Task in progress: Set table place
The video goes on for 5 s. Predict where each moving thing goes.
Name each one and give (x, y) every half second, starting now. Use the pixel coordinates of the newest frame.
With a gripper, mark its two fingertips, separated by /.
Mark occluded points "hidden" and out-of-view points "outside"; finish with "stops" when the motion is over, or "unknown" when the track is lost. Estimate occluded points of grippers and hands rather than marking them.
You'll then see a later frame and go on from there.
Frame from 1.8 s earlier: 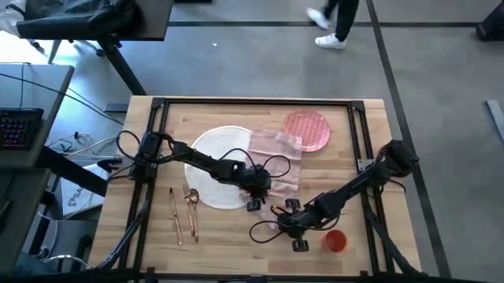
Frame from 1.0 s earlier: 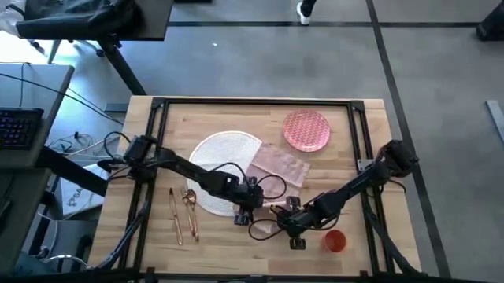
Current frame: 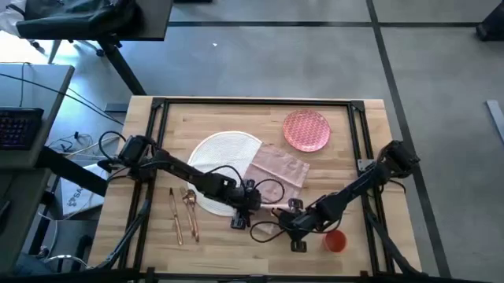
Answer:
left gripper: (247, 225)/(253, 211) (243, 226)/(249, 215) (240, 226)/(243, 224) (232, 228)/(234, 226) (229, 229)/(232, 226) (245, 183)/(247, 181) (256, 164)/(258, 161) (257, 161)/(260, 159) (258, 162)/(261, 160) (259, 164)/(261, 158) (248, 154)/(253, 146)
right gripper: (284, 233)/(281, 229) (284, 233)/(282, 230) (284, 233)/(282, 230) (284, 239)/(282, 236) (285, 241)/(284, 238) (286, 197)/(285, 193) (285, 177)/(283, 174) (287, 174)/(285, 171) (287, 169)/(285, 166) (287, 168)/(285, 163) (298, 166)/(296, 159)

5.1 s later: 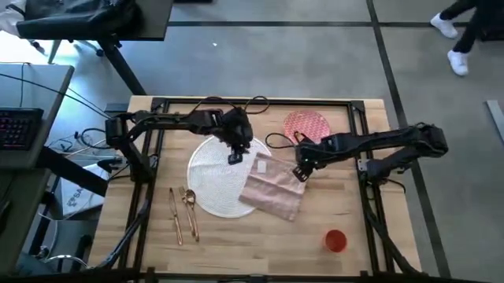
pink cloth napkin: (273, 187) (273, 187) (273, 187) (273, 187) (274, 188) (275, 186) (286, 172) (294, 165) (296, 167) (293, 174) (286, 183)
left gripper: (246, 153)/(251, 144) (249, 170)/(255, 163) (250, 179)/(256, 173) (250, 180)/(257, 175) (250, 180)/(256, 175) (248, 172)/(254, 168) (246, 156)/(252, 153) (244, 149)/(251, 147) (243, 151)/(250, 149) (243, 154)/(249, 151) (244, 157)/(250, 154)
right gripper: (300, 166)/(298, 158) (293, 183)/(292, 174) (291, 193)/(291, 184) (296, 194)/(297, 186) (298, 191)/(299, 187) (299, 188)/(299, 185) (303, 167)/(302, 164) (304, 160)/(303, 157) (301, 169)/(300, 166) (295, 184)/(294, 181) (289, 202)/(288, 199)

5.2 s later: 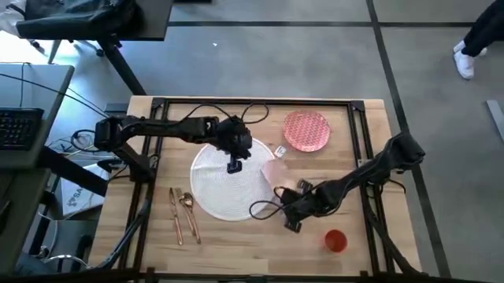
pink cloth napkin: (283, 186) (285, 183) (292, 170) (292, 167) (278, 191) (276, 197) (289, 201) (302, 204) (307, 203) (315, 201) (317, 200)
round white placemat: (235, 178) (235, 179) (235, 179) (235, 180) (235, 180) (235, 180) (245, 184) (254, 188) (251, 186) (245, 183) (244, 182)
left gripper: (244, 159)/(250, 156) (240, 160)/(247, 157) (236, 160)/(243, 157) (233, 160)/(239, 157) (232, 161)/(238, 158) (231, 163)/(236, 160) (224, 173)/(229, 169) (222, 184)/(226, 180) (221, 187)/(225, 184) (219, 183)/(222, 181) (223, 174)/(228, 169)
right gripper: (287, 209)/(285, 206) (293, 199)/(292, 196) (298, 179)/(297, 176) (291, 181)/(290, 178) (276, 213)/(274, 210) (274, 206)/(272, 203) (284, 203)/(283, 200) (291, 197)/(290, 194) (294, 191)/(293, 187) (302, 185)/(301, 182) (302, 171)/(301, 165)

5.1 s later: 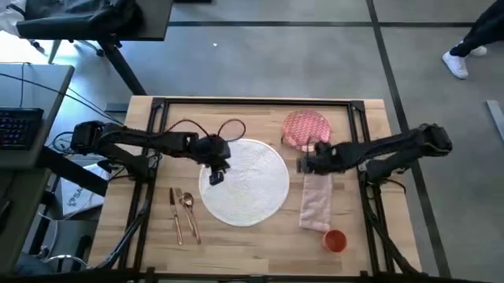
pink patterned plate: (306, 130) (306, 130) (306, 130) (306, 130) (301, 132) (295, 134) (281, 149) (244, 167) (235, 179) (237, 177) (239, 174)
left gripper: (224, 171)/(230, 167) (247, 146)/(254, 141) (272, 130)/(277, 118) (270, 127)/(276, 115) (271, 128)/(276, 116) (253, 120)/(260, 108) (224, 119)/(230, 108) (206, 140)/(213, 130) (202, 159)/(209, 149) stops
right gripper: (302, 168)/(301, 161) (322, 129)/(320, 120) (324, 126)/(320, 117) (320, 127)/(319, 123) (317, 130)/(316, 128) (313, 129)/(312, 127) (300, 141)/(299, 138) (265, 160)/(263, 157) (255, 174)/(254, 171) (257, 172)/(257, 169) (259, 169)/(259, 167)

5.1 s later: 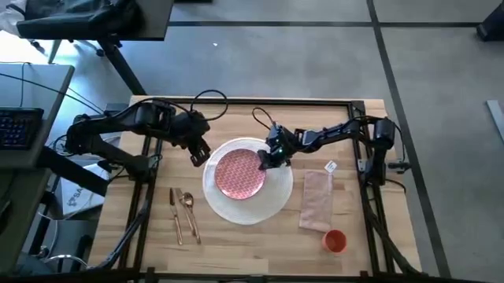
pink cloth napkin: (317, 200) (317, 200) (317, 200) (317, 200) (317, 200) (317, 200) (316, 199) (316, 196) (314, 184) stops
pink patterned plate: (239, 174) (246, 179) (250, 173) (250, 172) (250, 172) (245, 175) stops
left gripper: (203, 160)/(210, 150) (203, 160)/(210, 150) (205, 160)/(212, 150) (205, 169)/(212, 161) (207, 180)/(213, 172) (207, 184)/(213, 176) (208, 182)/(214, 173) (209, 179)/(215, 170) (209, 179)/(215, 170) (209, 178)/(215, 170) (196, 191)/(204, 186)
right gripper: (260, 169)/(259, 167) (265, 173)/(265, 171) (269, 167)/(267, 164) (272, 164)/(270, 154) (282, 166)/(278, 158) (284, 174)/(280, 168) (296, 178)/(292, 173) (308, 179)/(305, 175) (309, 171)/(305, 167) (309, 164)/(305, 160) (307, 154)/(302, 149)

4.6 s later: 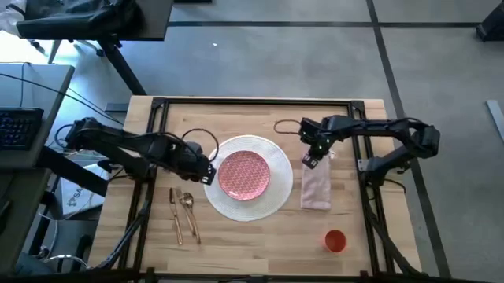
copper fork: (186, 211) (186, 211) (186, 211) (185, 211) (188, 203) (213, 163) (234, 118) (242, 106) (244, 107) (255, 114) (299, 140)
left gripper: (209, 178)/(215, 170) (192, 195)/(201, 190) (179, 208)/(190, 207) (179, 208)/(189, 208) (186, 201)/(189, 200) (213, 159)/(215, 156) (233, 117)/(235, 114) (241, 108)/(243, 104) (242, 109)/(243, 103) (241, 111)/(241, 101) (231, 109)/(234, 100)
right gripper: (310, 163)/(305, 159) (307, 151)/(302, 147) (305, 142)/(299, 137) (305, 142)/(299, 136) (301, 143)/(295, 137) (280, 149)/(280, 141) (258, 140)/(259, 130) (249, 126)/(252, 114) (245, 118)/(247, 112) (255, 121)/(256, 118) (299, 146)/(299, 143)

